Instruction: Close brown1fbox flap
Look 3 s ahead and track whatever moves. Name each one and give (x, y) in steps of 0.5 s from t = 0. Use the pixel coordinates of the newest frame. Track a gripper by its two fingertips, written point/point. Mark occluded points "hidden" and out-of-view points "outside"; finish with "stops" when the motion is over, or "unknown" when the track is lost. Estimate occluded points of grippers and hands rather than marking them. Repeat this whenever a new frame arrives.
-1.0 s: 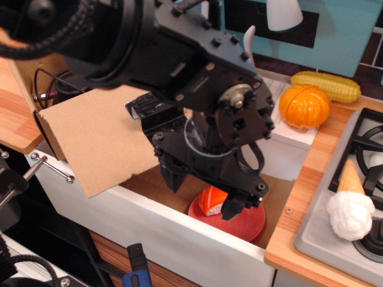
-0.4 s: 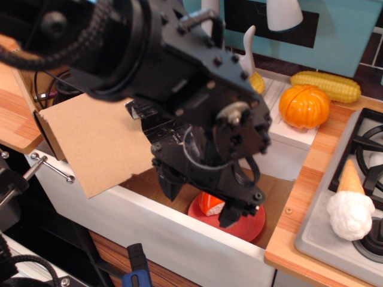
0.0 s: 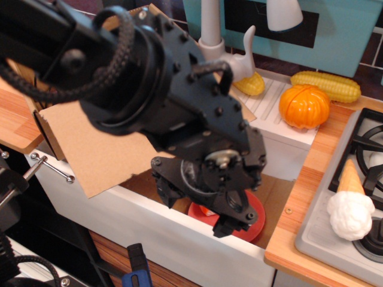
brown cardboard box flap: (145, 118) (145, 116) (145, 111) (139, 93) (124, 66) (104, 44) (99, 46)
black robot gripper: (169, 208)/(218, 236) (164, 196)/(208, 228) (160, 184)/(202, 218) (153, 145)/(195, 185) (130, 94)/(168, 141) (82, 35)/(116, 81) (21, 15)/(54, 61)

